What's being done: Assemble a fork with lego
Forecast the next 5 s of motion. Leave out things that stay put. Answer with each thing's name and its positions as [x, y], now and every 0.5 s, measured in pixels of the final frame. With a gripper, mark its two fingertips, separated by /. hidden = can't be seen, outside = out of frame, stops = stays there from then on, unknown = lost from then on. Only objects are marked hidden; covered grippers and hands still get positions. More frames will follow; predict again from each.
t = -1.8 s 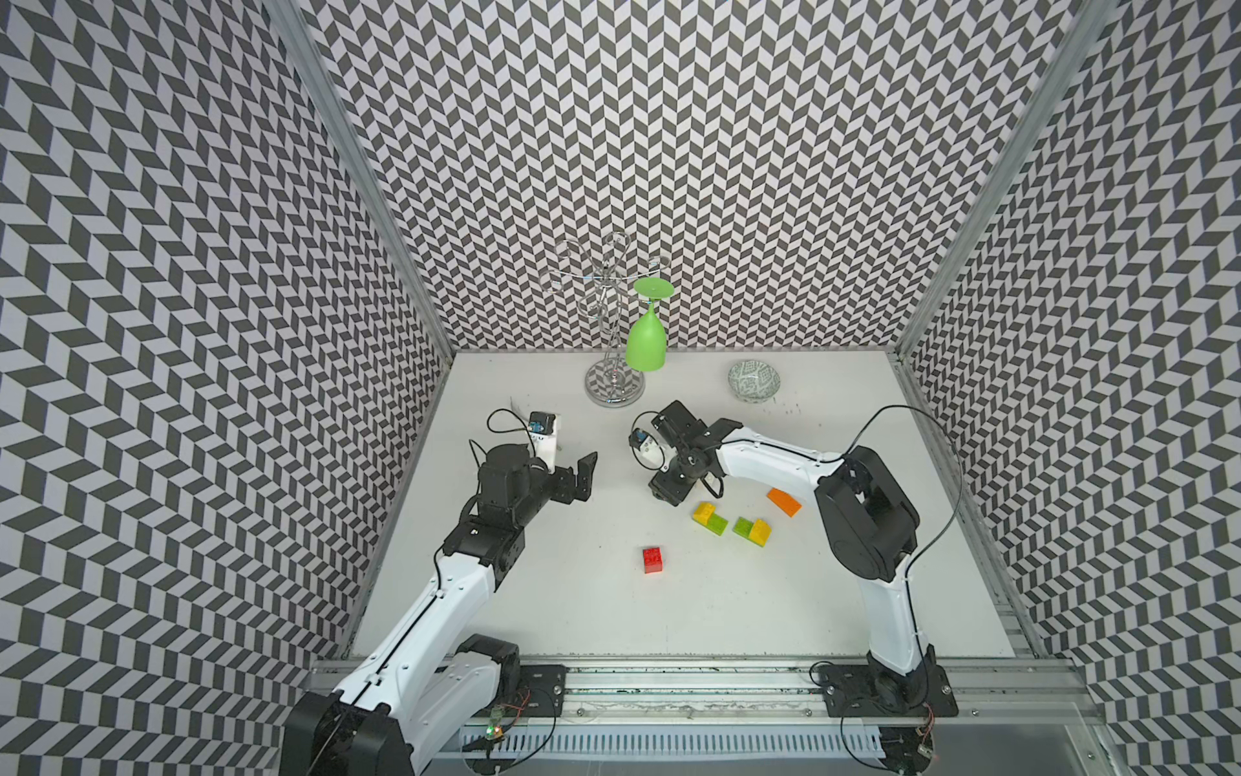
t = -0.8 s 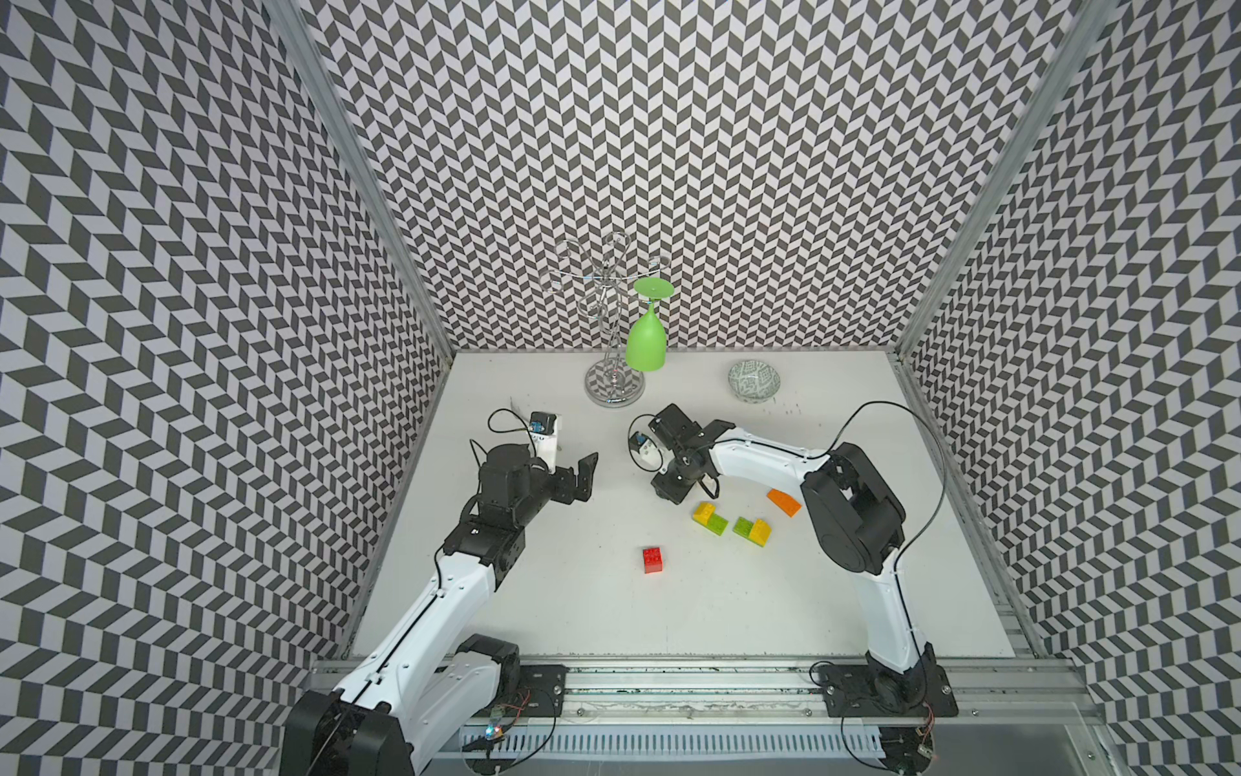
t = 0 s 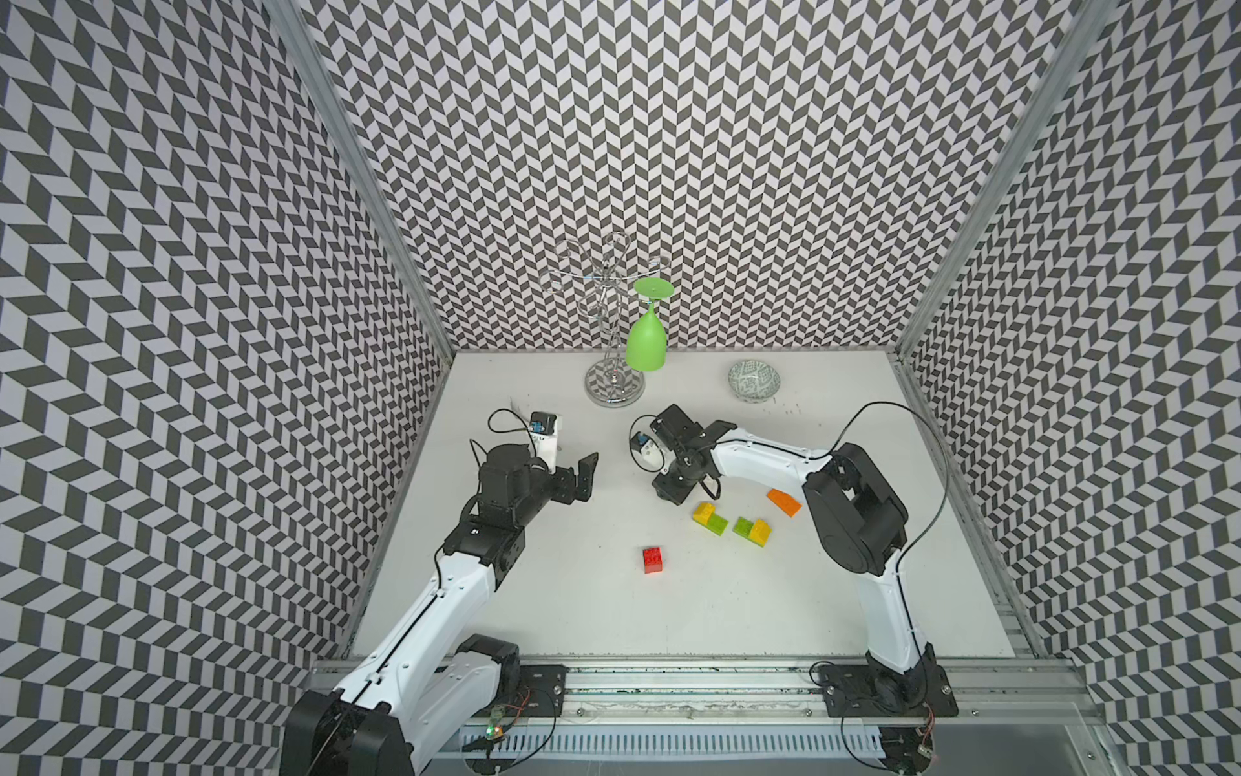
robot's left gripper: [549, 445]/[596, 456] [549, 445]/[597, 456] [583, 441]/[624, 467] [632, 471]/[660, 517] [649, 488]/[673, 539] stops
robot's right gripper: [660, 495]/[671, 481] [662, 491]/[670, 481] [662, 474]/[670, 463] [705, 492]/[713, 478] [733, 519]/[740, 505] stops

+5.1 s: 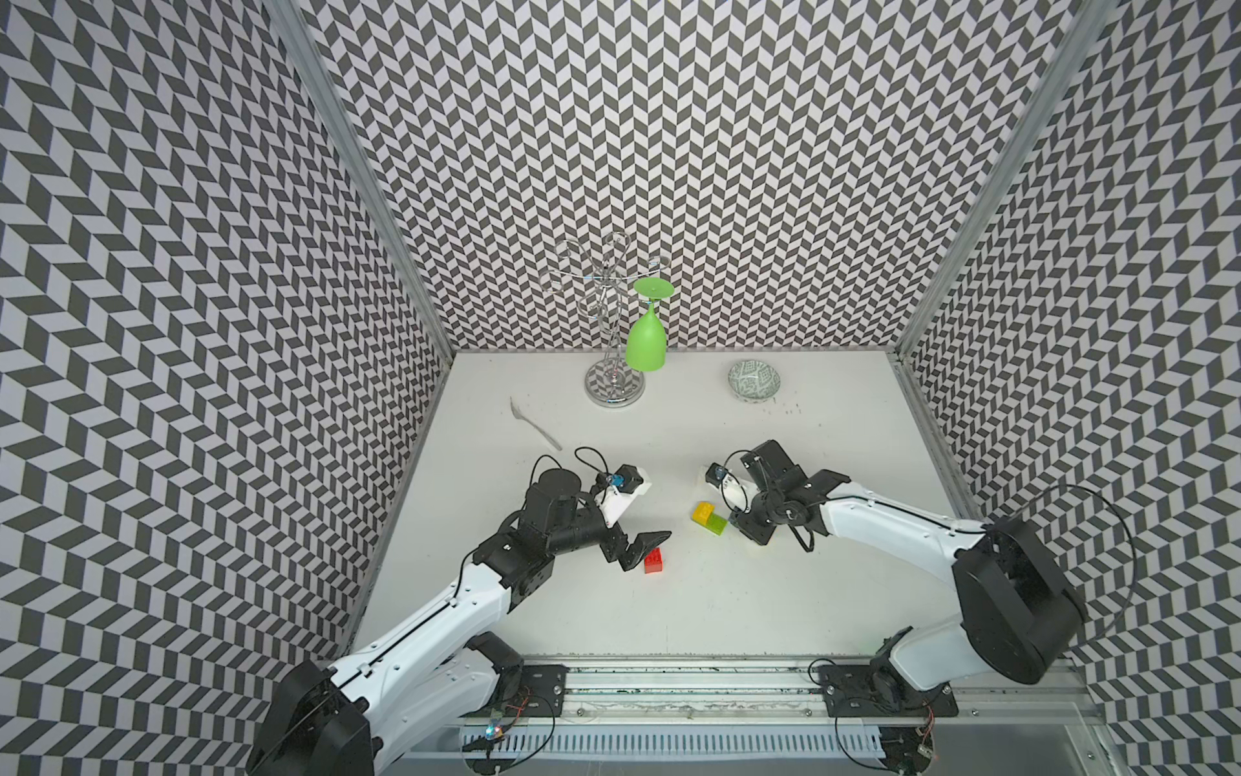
robot's right gripper: [734, 522]/[742, 509] [727, 533]/[733, 520] [724, 534]/[730, 521] [724, 529]/[730, 516] [723, 530]/[728, 516] [721, 533]/[726, 519] [727, 527]/[732, 513] [723, 522]/[729, 508] [739, 503]/[747, 490] [760, 493]/[773, 485] [768, 492]/[784, 489]

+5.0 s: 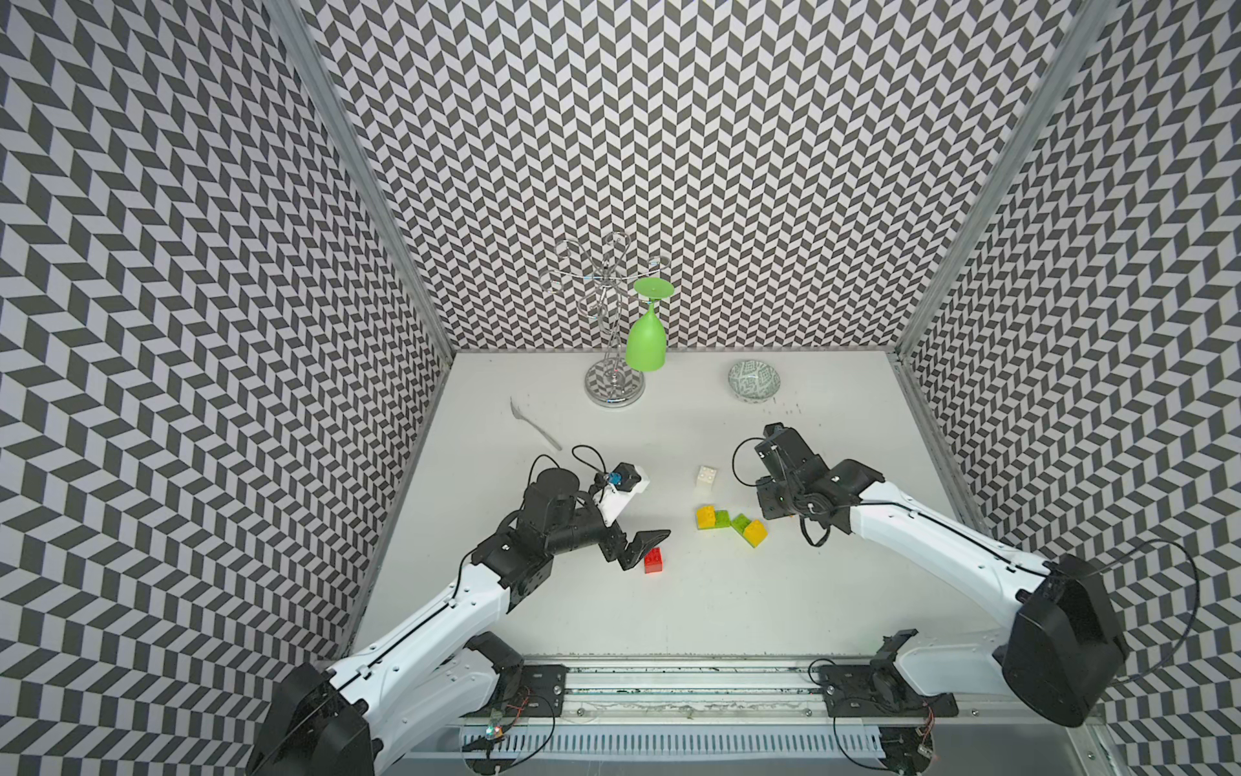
robot's left gripper: [641, 488]/[668, 533] [641, 488]/[668, 533] [641, 488]/[668, 533] [641, 488]/[668, 532] [640, 487]/[668, 532] [612, 464]/[649, 498] [585, 451]/[628, 474] stops
robot's right gripper: [768, 492]/[784, 489] [773, 548]/[789, 548] [766, 542]/[782, 543] [766, 530]/[782, 532] [766, 497]/[781, 495] [732, 482]/[743, 471] [726, 506]/[733, 493] [726, 505]/[733, 492] [736, 501]/[743, 489] [734, 504]/[741, 492] [732, 510]/[738, 497]

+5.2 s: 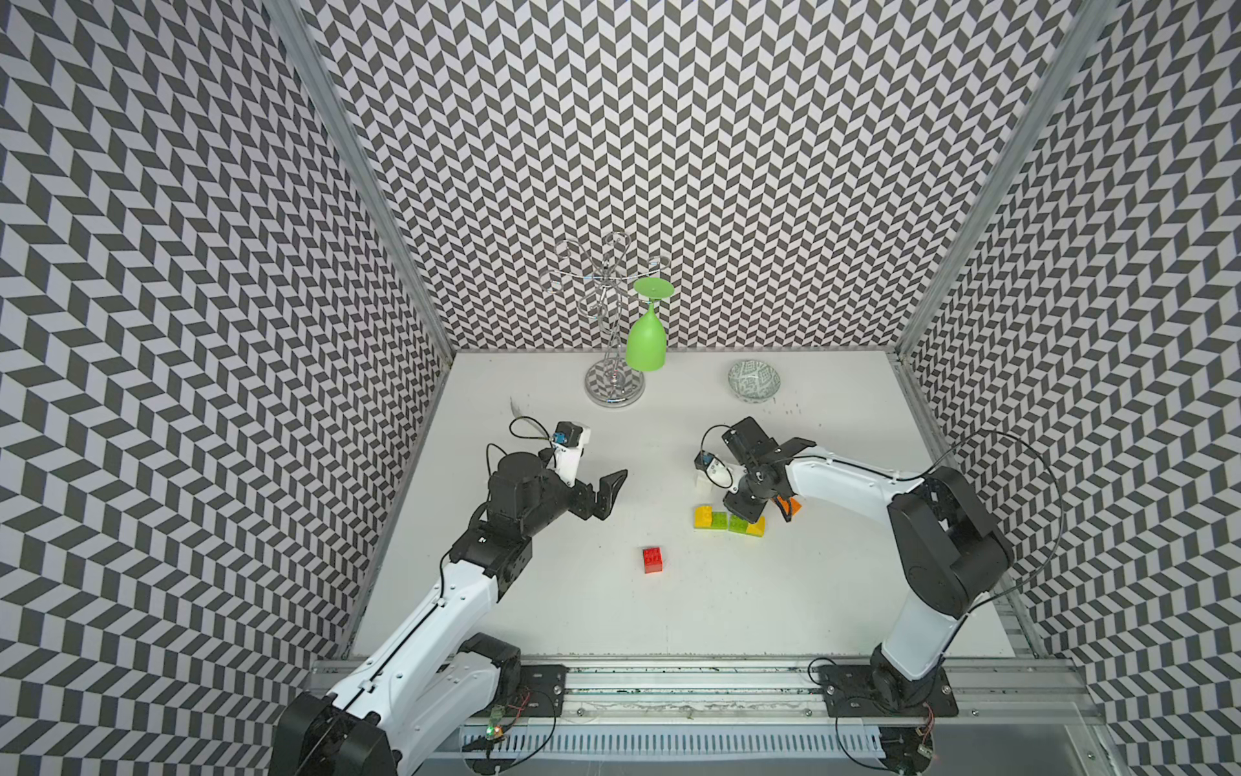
robot's left gripper: [583, 451]/[626, 473] [593, 455]/[633, 481] [602, 459]/[640, 491] [603, 460]/[641, 492] [604, 461]/[641, 493] stops

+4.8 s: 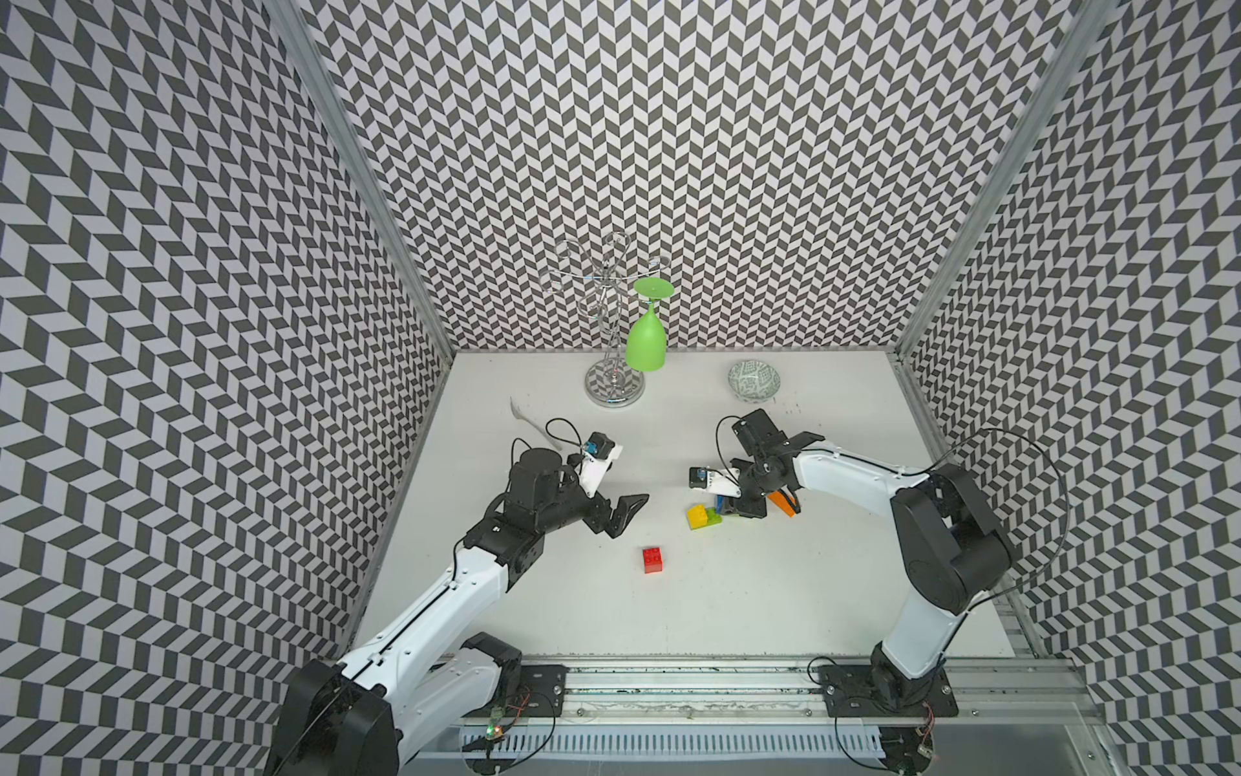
yellow and green lego piece: [704, 516] [704, 517] [704, 518] [704, 518] [702, 518] [702, 518] [700, 516] [697, 514] [707, 494] [750, 476] [770, 479]
yellow and green lego piece: [739, 508] [738, 512] [737, 516] [739, 518] [739, 520] [737, 520] [733, 518] [733, 520] [744, 506] [782, 498] [801, 504]
blue lego brick: [725, 504] [724, 508] [723, 512] [725, 516] [725, 518] [721, 518] [719, 516] [716, 514] [728, 499] [770, 487] hidden
robot's left gripper: [612, 465]/[647, 498] [612, 465]/[647, 498] [612, 466]/[647, 498] [612, 466]/[647, 498] [612, 466]/[647, 498] [612, 466]/[647, 498] [612, 466]/[647, 498] [604, 457]/[642, 489] [609, 458]/[646, 490] [648, 461]/[678, 502] [665, 475]/[693, 519]
robot's right gripper: [721, 511]/[720, 497] [720, 513]/[718, 499] [720, 520]/[719, 506] [722, 523]/[720, 508] [721, 527]/[719, 512] [719, 527]/[718, 512] [717, 525]/[715, 510] [714, 524]/[714, 509] [721, 514]/[724, 499] [763, 491]/[772, 479] [781, 494]/[790, 484]

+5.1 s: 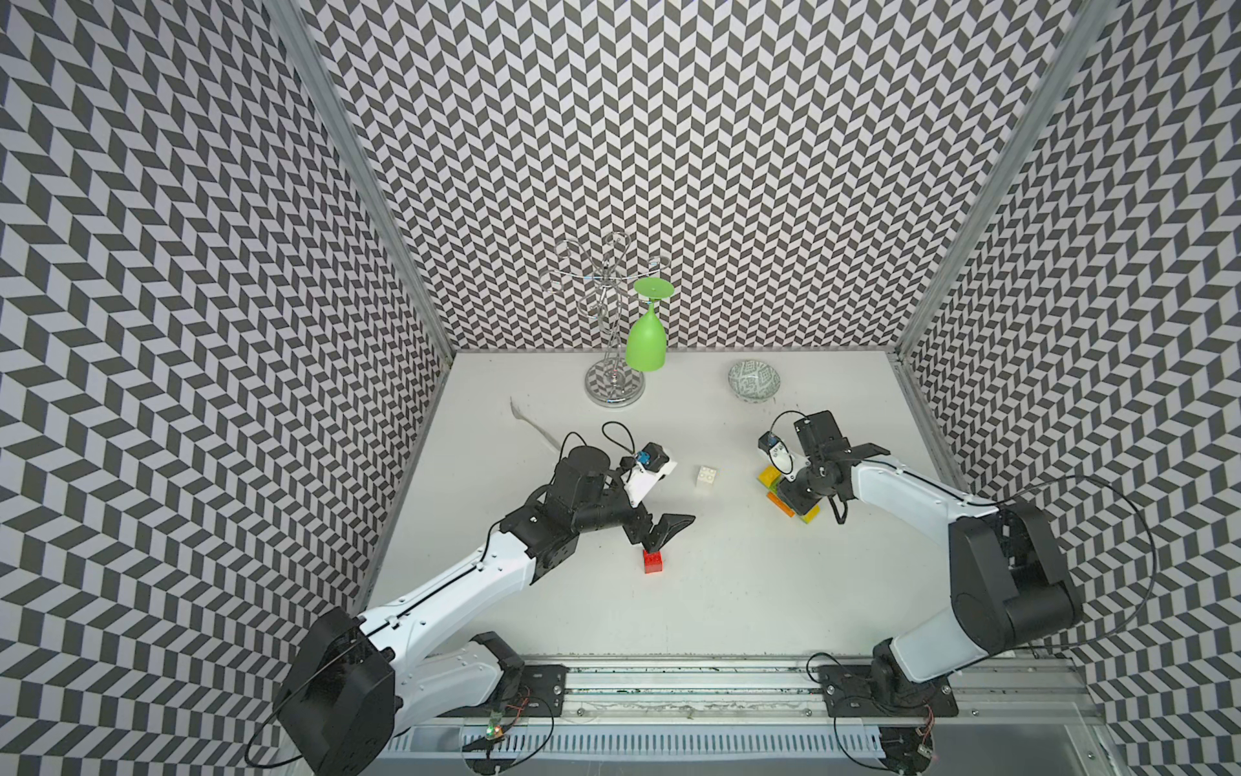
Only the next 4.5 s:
yellow and green lego piece: [774, 481] [776, 481] [774, 489] [771, 484] [765, 476] [754, 481] [742, 498] stops
yellow and green lego piece: [805, 506] [805, 506] [805, 516] [804, 509] [796, 500] [786, 502] [775, 516] stops
orange lego brick: [783, 501] [783, 501] [783, 501] [783, 500] [779, 491] [768, 494] [758, 510] stops
blue lego brick: hidden hidden hidden hidden [779, 483] [768, 486] [758, 502] stops
robot's left gripper: [665, 476]/[693, 519] [666, 477]/[693, 520] [666, 477]/[693, 520] [665, 475]/[692, 519] [664, 475]/[692, 519] [653, 465]/[684, 505] [635, 451]/[671, 485] [611, 437]/[651, 464] [567, 429]/[612, 439] [567, 437]/[611, 446]
robot's right gripper: [782, 496]/[792, 486] [781, 495]/[791, 485] [782, 503]/[792, 493] [781, 500]/[790, 489] [776, 495]/[785, 485] [759, 497]/[767, 486] [750, 511]/[757, 499] [732, 484]/[747, 455] [698, 487]/[711, 453] [705, 488]/[715, 463]

